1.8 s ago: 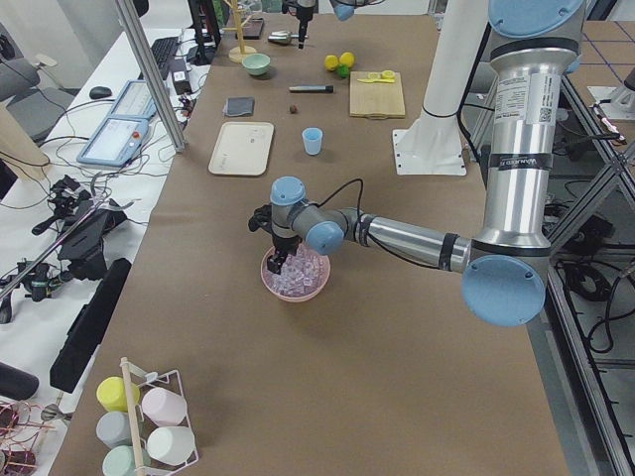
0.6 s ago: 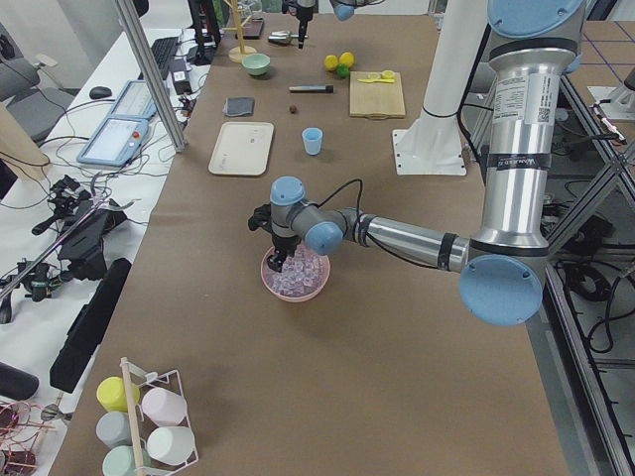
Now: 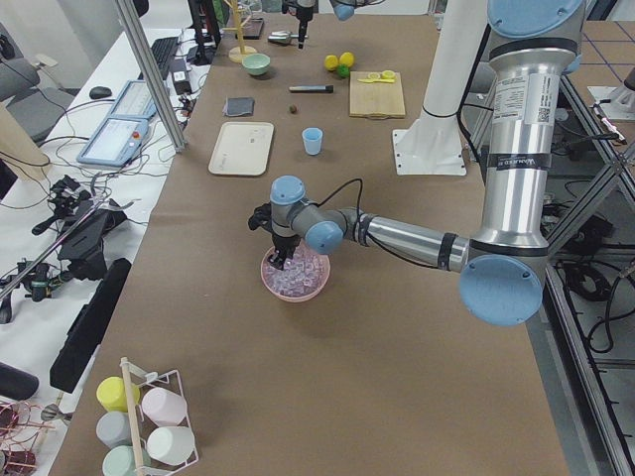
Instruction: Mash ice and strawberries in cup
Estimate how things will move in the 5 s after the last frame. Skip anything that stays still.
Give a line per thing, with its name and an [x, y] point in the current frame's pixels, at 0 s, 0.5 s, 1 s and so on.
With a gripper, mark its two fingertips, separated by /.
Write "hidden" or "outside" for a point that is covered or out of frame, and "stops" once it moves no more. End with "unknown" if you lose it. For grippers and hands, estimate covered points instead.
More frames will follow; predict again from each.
clear ice cube: [277, 269] [275, 258] [273, 247] [276, 224] [285, 190] [294, 156] [300, 139] [304, 129] [306, 135] [308, 140] hidden
robot's left gripper: [280, 270]/[290, 258] [285, 263]/[290, 257] [283, 251]/[288, 245] [275, 226]/[280, 219] [276, 186]/[279, 180] [293, 154]/[295, 148] [302, 133]/[304, 127] [302, 129]/[303, 123] [305, 130]/[307, 124] [307, 135]/[309, 126] [305, 151]/[311, 134]

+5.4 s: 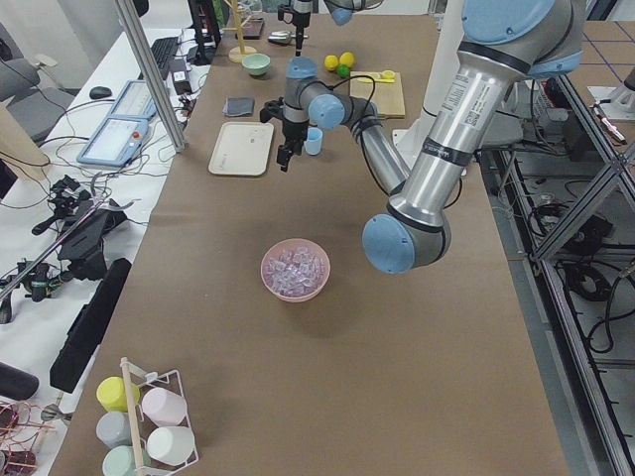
robot's left gripper: [285, 171]/[298, 157] [271, 249]/[285, 226] [277, 319]/[291, 287] [295, 342]/[306, 309] [298, 345]/[308, 311] [298, 349]/[308, 315] [295, 357]/[306, 322] stops
robot's right gripper: [298, 57]/[298, 48] [299, 65]/[300, 55] [300, 74]/[302, 64] [298, 91]/[299, 80] [294, 108]/[295, 96] [295, 114]/[296, 103] [294, 114]/[295, 104] [293, 113]/[294, 105] [292, 112]/[292, 108] [286, 110]/[287, 106] [296, 117]/[297, 113]

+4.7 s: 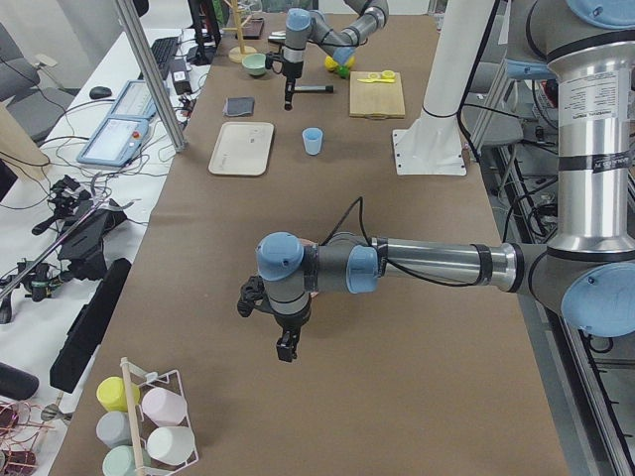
red strawberry: [288, 107] [300, 121] [309, 130] hidden hidden hidden hidden hidden hidden hidden hidden
robot's left gripper: [292, 356]/[304, 322] [291, 355]/[303, 321] [289, 354]/[302, 320] [289, 354]/[301, 320] [290, 355]/[302, 321] [290, 357]/[303, 323] [296, 363]/[308, 328] [299, 367]/[310, 332] [303, 371]/[314, 336] stops
robot's right gripper: [288, 111]/[289, 107] [303, 126]/[304, 121] [310, 133]/[311, 129] [313, 135]/[315, 124] [300, 117]/[303, 106] [291, 96]/[294, 84] [290, 87]/[292, 75] [296, 92]/[297, 80] [299, 93]/[299, 82] [301, 94]/[301, 84] [303, 94]/[303, 86]

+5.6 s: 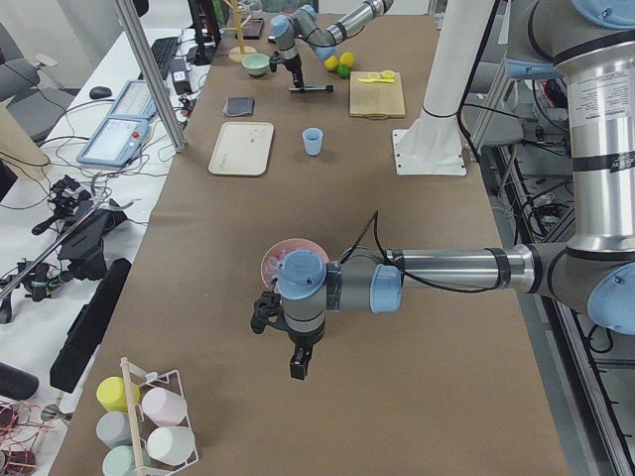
metal muddler with black tip: [312, 88] [308, 85] [307, 80] [308, 79] [310, 81] [312, 82] [312, 97] [312, 111] [312, 113] [313, 100] [311, 102]
robot's left gripper: [303, 373]/[314, 337] [304, 375]/[314, 339] [309, 385]/[318, 348] [314, 393]/[322, 356] stops
robot's right gripper: [303, 93]/[303, 89] [299, 91]/[299, 87] [298, 83]/[297, 80] [294, 74]/[292, 71] [298, 71]/[295, 67] [305, 80]/[301, 77] [307, 92]/[303, 89] [310, 107]/[306, 104] [310, 117]/[306, 114] [312, 99]/[307, 96] [309, 105]/[305, 102]

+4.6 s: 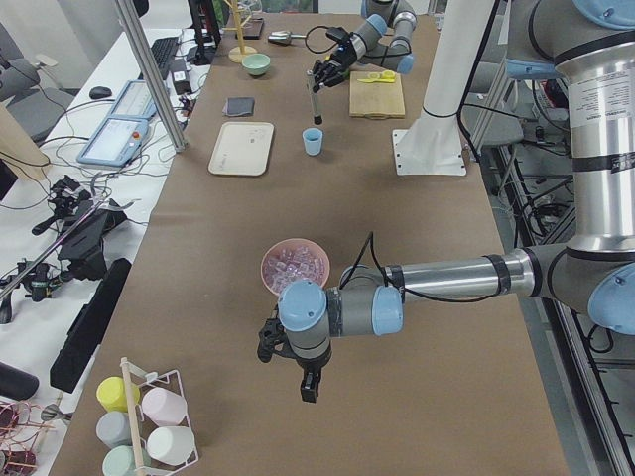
metal muddler with black tip: [314, 97] [311, 104] [308, 110] [307, 110] [313, 87] [319, 65] [323, 55] [322, 56] [318, 63] [314, 70] [310, 77]
robot's left gripper: [314, 393]/[321, 355] [314, 394]/[322, 356] [314, 394]/[322, 356] [315, 395]/[322, 357] [316, 396]/[323, 358] [314, 391]/[320, 353] [308, 349]/[306, 312] [309, 346]/[306, 309] stops
robot's right gripper: [312, 94]/[308, 91] [308, 109]/[303, 106] [307, 114]/[303, 111] [303, 106]/[298, 103] [306, 92]/[302, 90] [312, 64]/[309, 62] [312, 51]/[311, 48] [315, 63]/[316, 59] [309, 67]/[309, 63] [306, 77]/[305, 74] [302, 81]/[302, 77]

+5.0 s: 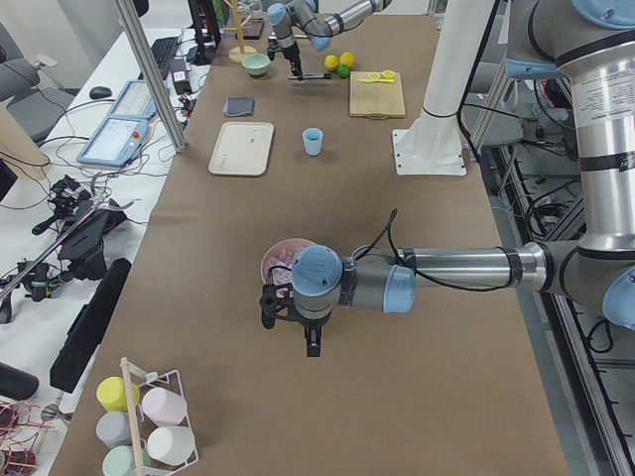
robot's right gripper: [302, 81]/[302, 77] [300, 81]/[300, 78] [300, 83]/[300, 79] [299, 85]/[299, 78] [289, 81]/[290, 69] [275, 53]/[275, 43] [287, 24]/[285, 14] [316, 13]/[315, 3] [330, 14]/[329, 3] stops

